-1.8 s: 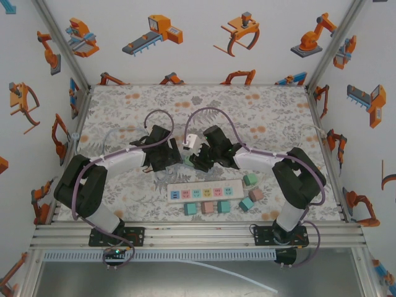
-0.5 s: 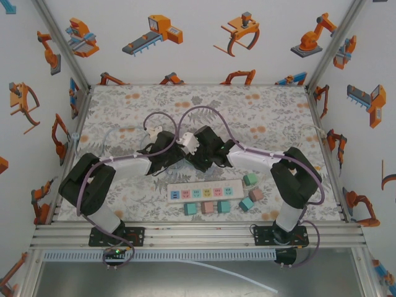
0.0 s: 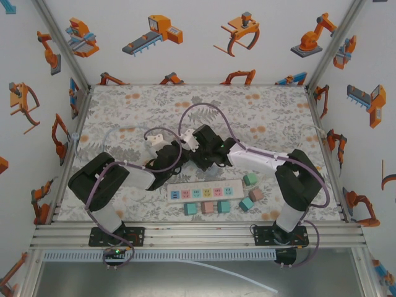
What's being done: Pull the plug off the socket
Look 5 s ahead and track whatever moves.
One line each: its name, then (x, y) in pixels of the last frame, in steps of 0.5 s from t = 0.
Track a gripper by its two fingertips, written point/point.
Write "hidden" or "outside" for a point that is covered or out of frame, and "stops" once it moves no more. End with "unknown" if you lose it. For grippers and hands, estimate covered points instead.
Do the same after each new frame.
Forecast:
pink cube plug: hidden hidden (198, 165) (199, 166) (199, 165) (200, 165) (202, 163) (204, 162) (206, 163) stops
robot's left gripper: (176, 153)/(185, 149) (175, 157)/(185, 153) (158, 168)/(172, 163) (155, 164)/(169, 156) (161, 166)/(174, 159) (168, 161)/(179, 155) (171, 160)/(181, 155) (176, 155)/(186, 150) (170, 156)/(182, 151) (156, 159)/(171, 154) (169, 161)/(182, 155)
robot's right gripper: (191, 158)/(197, 151) (192, 160)/(198, 153) (188, 159)/(198, 145) (177, 157)/(184, 143) (180, 159)/(184, 152) (178, 160)/(181, 154) (180, 159)/(183, 153) (185, 152)/(189, 147) (191, 152)/(194, 147) (189, 157)/(196, 146) (191, 161)/(196, 154)

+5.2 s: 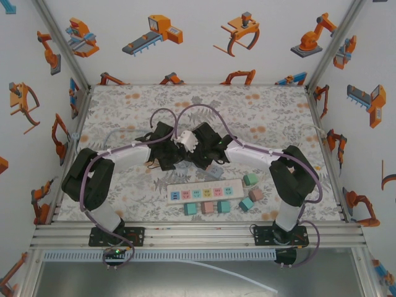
green cube plug: hidden hidden (200, 156) (203, 156) (204, 156) hidden hidden hidden hidden (250, 163) (250, 163)
robot's left gripper: (174, 159)/(187, 153) (179, 158)/(188, 153) (180, 156)/(190, 151) (166, 157)/(181, 151) (148, 146)/(168, 145) (145, 155)/(165, 157) (145, 157)/(166, 158) (170, 162)/(184, 171) (174, 161)/(188, 171) (167, 154)/(186, 157) (169, 142)/(187, 134)
robot's right gripper: (190, 160)/(194, 153) (187, 157)/(191, 151) (189, 135)/(189, 135) (197, 136)/(204, 131) (190, 150)/(204, 140) (193, 156)/(201, 148) (189, 138)/(199, 131) (242, 142)/(254, 143) (244, 154)/(258, 158) (250, 142)/(266, 146) (210, 138)/(225, 132)

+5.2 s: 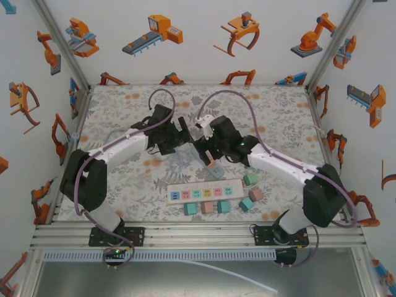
robot's left gripper: (173, 142)/(190, 134) (181, 149)/(196, 143) (185, 154)/(196, 150) (192, 156)/(203, 151) (193, 159)/(202, 157) (195, 159)/(203, 156) (184, 160)/(197, 157) (177, 135)/(194, 139) (168, 148)/(182, 164) (166, 152)/(181, 165) (146, 144)/(167, 153)
robot's right gripper: (197, 148)/(210, 138) (200, 160)/(210, 151) (200, 157)/(207, 151) (200, 157)/(206, 151) (201, 157)/(207, 151) (198, 148)/(205, 141) (208, 132)/(217, 128) (251, 128)/(260, 129) (245, 135)/(253, 137) (243, 137)/(253, 139) (253, 127)/(265, 129)

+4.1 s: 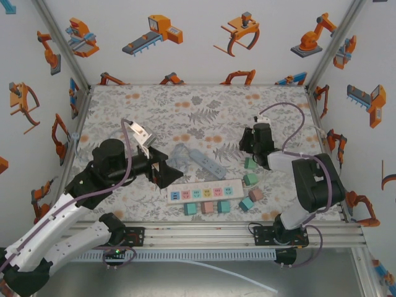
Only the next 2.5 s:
robot's left gripper: (168, 149)/(181, 164) (165, 152)/(181, 165) (139, 144)/(162, 150) (97, 154)/(121, 148) (97, 154)/(118, 148) (105, 141)/(126, 137)
robot's right gripper: (244, 134)/(252, 136) (243, 137)/(254, 139) (256, 125)/(270, 127) (287, 151)/(307, 160) (277, 139)/(298, 144) (272, 140)/(293, 145)

